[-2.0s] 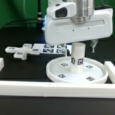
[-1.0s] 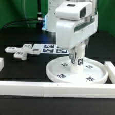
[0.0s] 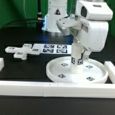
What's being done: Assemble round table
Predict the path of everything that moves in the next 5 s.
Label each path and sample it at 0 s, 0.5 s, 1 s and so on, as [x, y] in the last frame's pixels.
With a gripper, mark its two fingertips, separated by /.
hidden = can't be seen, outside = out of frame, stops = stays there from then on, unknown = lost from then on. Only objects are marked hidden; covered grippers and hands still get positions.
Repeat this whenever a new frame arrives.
gripper: [84, 58]/[76, 51] [82, 59]/[72, 51] [79, 57]/[73, 52] [75, 57]/[76, 52] [74, 56]/[79, 52] [72, 54]/[83, 52] [72, 53]/[85, 53] [72, 52]/[85, 54] [74, 52]/[85, 55] [71, 50]/[90, 54] [69, 53]/[90, 52]

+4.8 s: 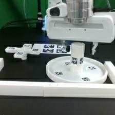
gripper: [70, 52]/[90, 53] [70, 54]/[90, 51] [71, 55]/[87, 50] [77, 57]/[84, 50] [81, 58]/[81, 49] [81, 58]/[77, 49] [83, 58]/[76, 49] [80, 56]/[76, 51] [78, 56]/[80, 50] [76, 55]/[82, 51] [73, 55]/[85, 52]

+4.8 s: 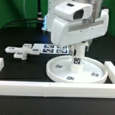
gripper: [74, 55]/[83, 51] [70, 51]/[85, 47] [62, 43]/[75, 39] [51, 42]/[64, 37] [35, 42]/[49, 37] [18, 39]/[35, 36] [17, 39]/[34, 36] [14, 43]/[31, 40] [13, 46]/[30, 43] [14, 49]/[31, 46] [15, 50]/[31, 46]

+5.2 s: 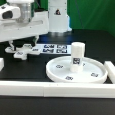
white cross-shaped table base: [23, 51] [23, 51] [23, 51] [23, 51] [24, 50] [28, 46] [41, 34] [52, 33] [62, 32] [77, 29] [80, 33]
gripper: [15, 50]/[31, 46] [15, 51]/[31, 48] [15, 52]/[31, 49] [16, 53]/[31, 49] [18, 52]/[29, 50] [21, 49]/[32, 46] [36, 34]/[48, 32] [56, 30]/[70, 29] [56, 32]/[69, 31] [70, 30]/[84, 28] [74, 33]/[87, 32]

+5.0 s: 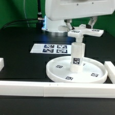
white cross-shaped table base: [80, 33] [80, 35] [79, 38] [79, 39] [79, 40] [78, 40] [78, 40] [78, 40] [79, 40] stops
gripper: [74, 33]/[87, 32] [73, 36]/[86, 34] [73, 38]/[85, 36] [72, 40]/[85, 38] [72, 40]/[85, 38] [72, 40]/[85, 38] [71, 40]/[85, 39] [72, 39]/[86, 40] [74, 40]/[85, 42] [76, 40]/[83, 43] [78, 40]/[81, 43]

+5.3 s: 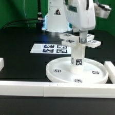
gripper: [77, 36]/[83, 41] [78, 30]/[86, 33] [76, 32]/[93, 34] [75, 33]/[96, 33] [72, 34]/[94, 31] [73, 35]/[91, 31] [77, 36]/[84, 32] [78, 37]/[78, 32] [82, 40]/[77, 34] [80, 43]/[76, 37] [79, 43]/[77, 38]

